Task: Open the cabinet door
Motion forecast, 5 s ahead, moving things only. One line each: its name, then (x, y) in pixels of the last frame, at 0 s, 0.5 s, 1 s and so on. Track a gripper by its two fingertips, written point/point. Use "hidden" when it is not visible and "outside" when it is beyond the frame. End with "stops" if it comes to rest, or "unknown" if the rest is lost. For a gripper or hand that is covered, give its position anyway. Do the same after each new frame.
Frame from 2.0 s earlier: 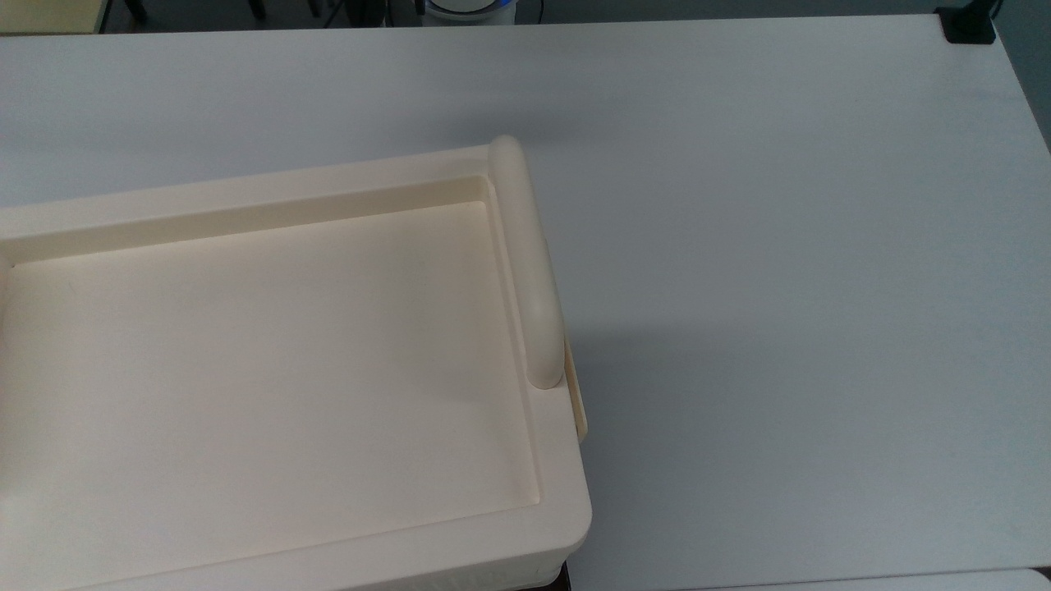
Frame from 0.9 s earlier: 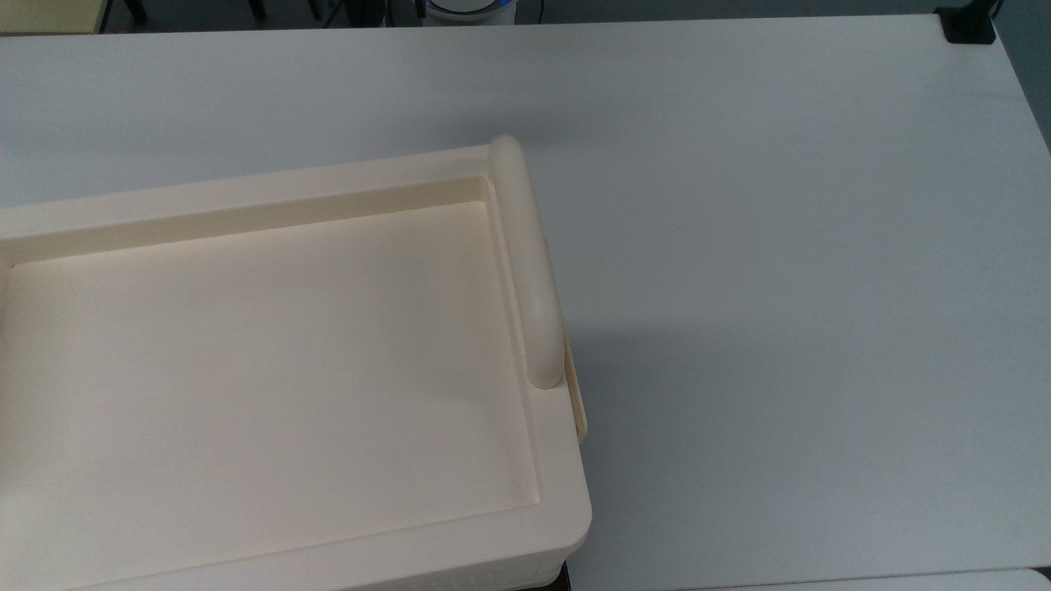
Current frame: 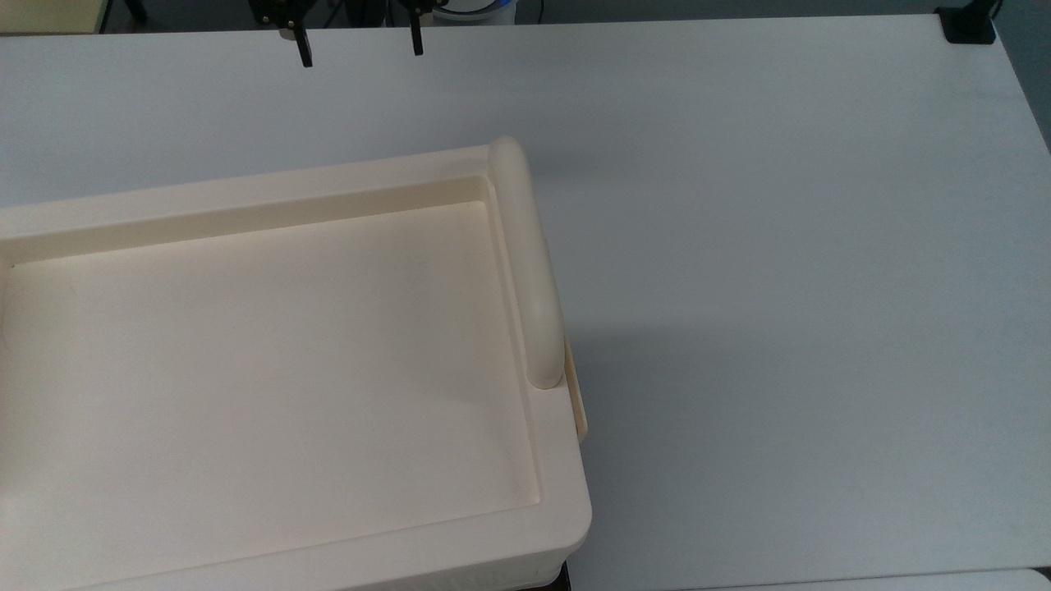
black two-finger gripper: (307, 64)/(419, 53) (329, 111)/(410, 101) (351, 143)/(408, 135) (369, 184)/(420, 177) (385, 189)/(439, 181) (400, 203)/(451, 195) (406, 209)/(457, 201) (409, 212)/(457, 204) (424, 215)/(450, 210) (422, 210)/(448, 205) (388, 158)/(414, 151)

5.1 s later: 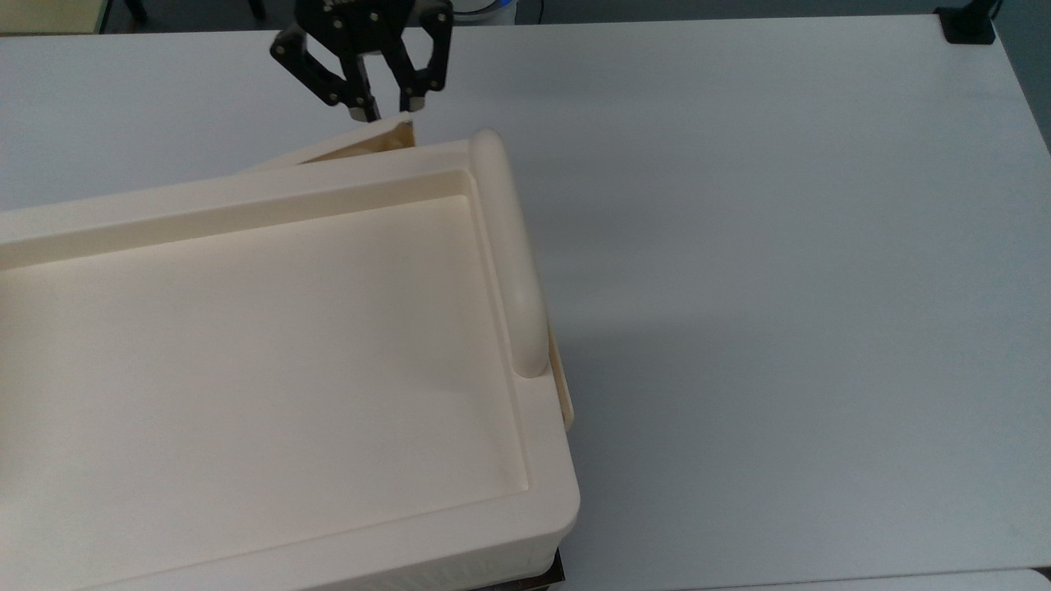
cream cabinet door: (271, 194) (203, 146) (176, 136) (167, 133) (164, 133) (156, 132) (111, 129) (49, 149) (10, 185) stops
black two-finger gripper: (383, 149)/(409, 143) (179, 44)/(269, 28) outside outside outside (114, 17)/(221, 14) (44, 11)/(153, 16) outside outside outside outside

